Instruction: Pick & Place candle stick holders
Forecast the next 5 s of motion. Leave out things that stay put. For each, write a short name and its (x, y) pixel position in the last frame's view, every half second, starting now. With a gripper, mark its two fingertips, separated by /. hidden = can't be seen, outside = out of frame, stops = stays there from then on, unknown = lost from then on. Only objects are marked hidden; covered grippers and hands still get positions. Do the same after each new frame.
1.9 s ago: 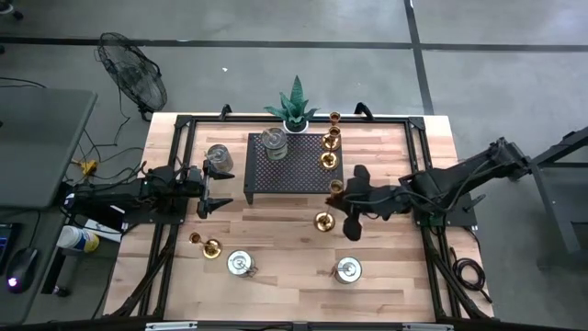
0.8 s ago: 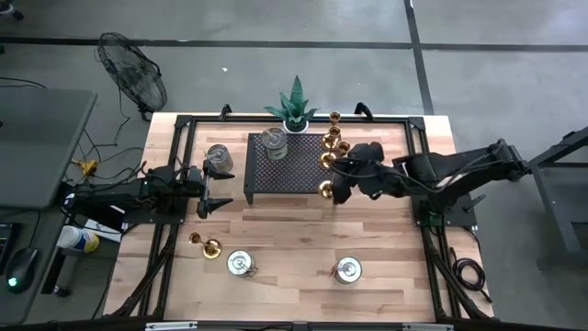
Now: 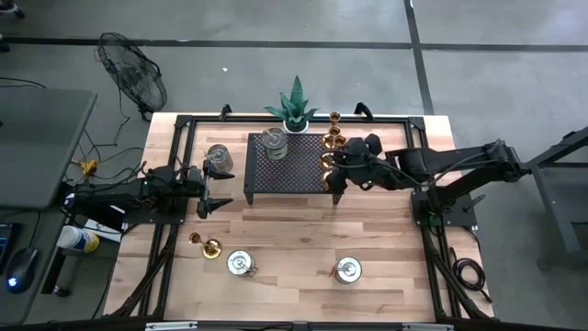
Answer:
robot's right gripper: (333, 155)/(334, 154) (332, 155)/(333, 154) (332, 155)/(333, 154) (331, 156)/(331, 156) (329, 156)/(330, 155) (328, 156)/(329, 156) (329, 157)/(330, 156) (328, 160)/(332, 157) (334, 168)/(342, 159) (360, 168)/(368, 158) (365, 175)/(371, 165)

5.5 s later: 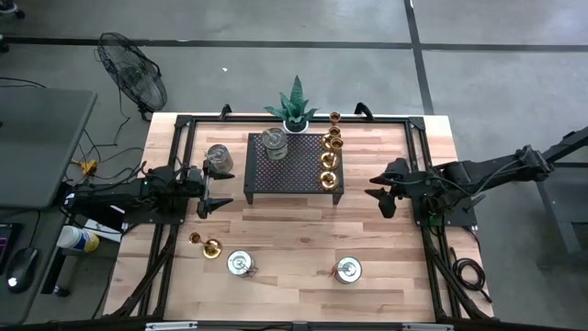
glass jar with metal lid and straw: (346, 269) (346, 269) (346, 269) (346, 269) (342, 268) (338, 267) (337, 267) (336, 267) (327, 274) (311, 282) (306, 284)
robot's right gripper: (364, 190)/(369, 181) (361, 212)/(363, 203) (363, 252)/(363, 241) (365, 275)/(359, 255) (363, 271)/(358, 251) (366, 275)/(364, 256) (357, 271)/(352, 247) (345, 277)/(341, 253) (331, 287)/(326, 262) (313, 296)/(306, 271) (308, 297)/(300, 273)

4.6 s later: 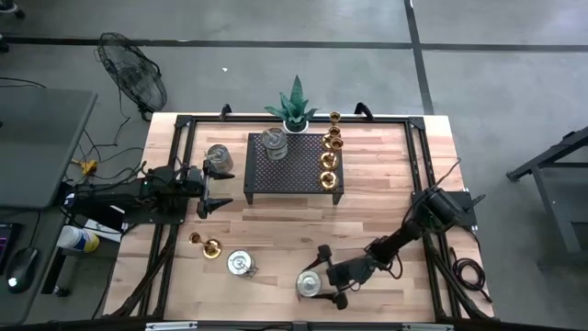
glass jar with metal lid and straw: (308, 284) (306, 284) (302, 276) (300, 268) (300, 267) (300, 267) (294, 273) (287, 276) (281, 274) (278, 257) (278, 230)
robot's right gripper: (311, 297)/(303, 272) (308, 296)/(300, 272) (303, 288)/(299, 262) (301, 280)/(298, 255) (300, 279)/(297, 253) (301, 279)/(298, 254) (298, 287)/(292, 263) (286, 297)/(278, 273) (281, 289)/(275, 266) (279, 283)/(276, 259) (274, 240)/(282, 217)

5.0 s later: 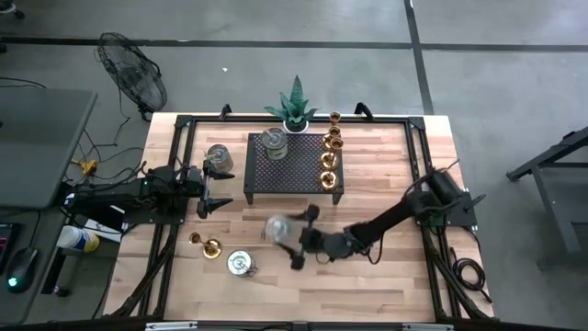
glass jar with metal lid and straw: (278, 230) (283, 182) (282, 168) stops
robot's right gripper: (274, 240)/(282, 217) (276, 188)/(292, 171) (275, 176)/(291, 161) (275, 178)/(291, 163) (275, 178)/(292, 161) (276, 180)/(294, 162) (277, 182)/(295, 164) (277, 187)/(295, 169) (277, 191)/(294, 172) (276, 207)/(290, 186) (287, 246)/(291, 220)

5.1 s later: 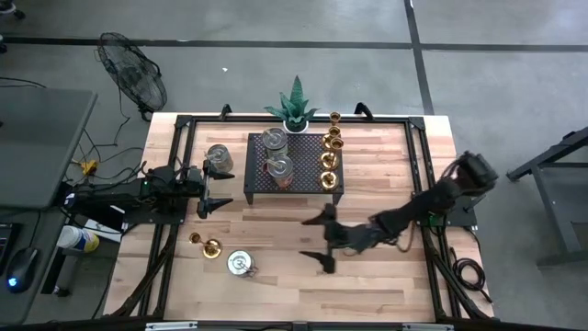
robot's left gripper: (234, 178)/(233, 200) (234, 178)/(233, 200) (234, 177)/(233, 200) (234, 177)/(233, 200) (234, 177)/(233, 200) (234, 177)/(233, 200) (235, 179)/(233, 202) (230, 186)/(220, 211) (228, 187)/(217, 212) (220, 191)/(205, 217) (219, 190)/(204, 215)
robot's right gripper: (297, 249)/(300, 223) (341, 249)/(338, 224) (352, 244)/(347, 218) (353, 244)/(348, 218) (350, 233)/(349, 208) stops

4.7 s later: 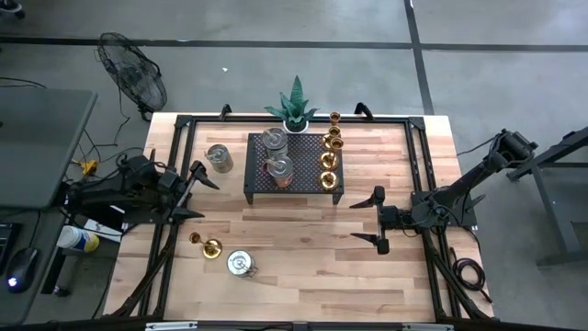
robot's left gripper: (219, 188)/(205, 215) (218, 194)/(201, 217) (218, 196)/(200, 216) (214, 175)/(209, 196) (204, 178)/(205, 198) (199, 188)/(203, 208) (195, 208)/(203, 227) (192, 212)/(204, 233) (191, 222)/(206, 242) (191, 225)/(207, 245) (191, 229)/(206, 248)

